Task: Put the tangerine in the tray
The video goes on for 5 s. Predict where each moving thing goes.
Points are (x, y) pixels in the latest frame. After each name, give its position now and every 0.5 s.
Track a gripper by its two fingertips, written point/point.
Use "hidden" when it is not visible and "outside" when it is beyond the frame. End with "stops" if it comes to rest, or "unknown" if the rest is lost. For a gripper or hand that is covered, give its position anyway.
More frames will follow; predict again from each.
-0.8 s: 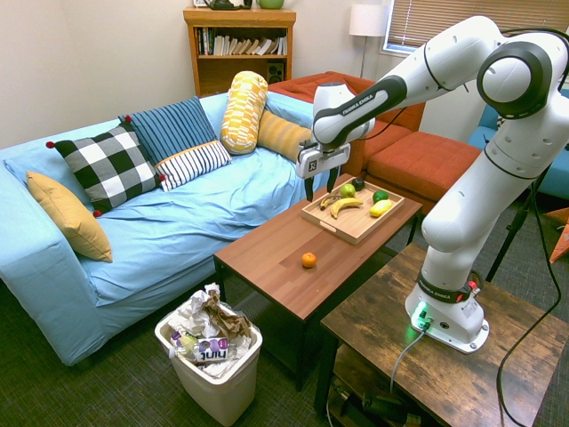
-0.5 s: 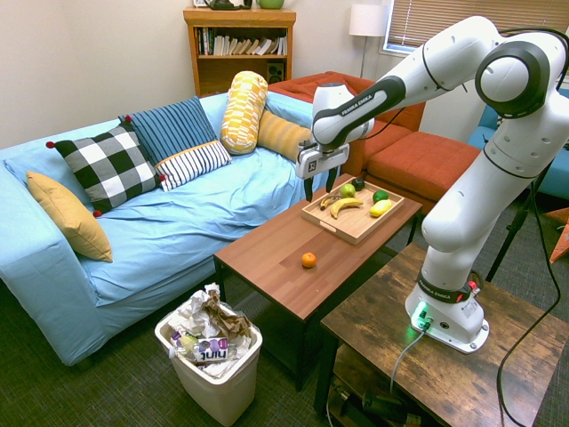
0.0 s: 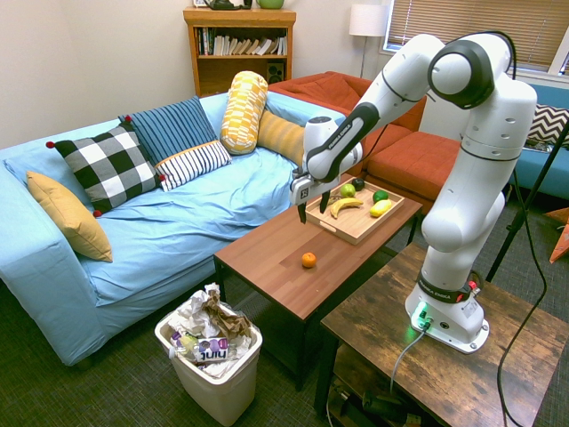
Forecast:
orange tangerine: (309, 260) (309, 260) (309, 260) (309, 260) (309, 260) (309, 260) (313, 218) (350, 196) (354, 201) (356, 208) (357, 213)
robot gripper: (303, 222)/(322, 213) (302, 236)/(320, 226) (301, 250)/(319, 239) (300, 263)/(317, 252) (300, 265)/(316, 254) (303, 263)/(312, 256) (306, 221)/(316, 214) (344, 198)/(356, 194) (348, 202)/(360, 198) (349, 208)/(361, 204) (350, 213)/(362, 208)

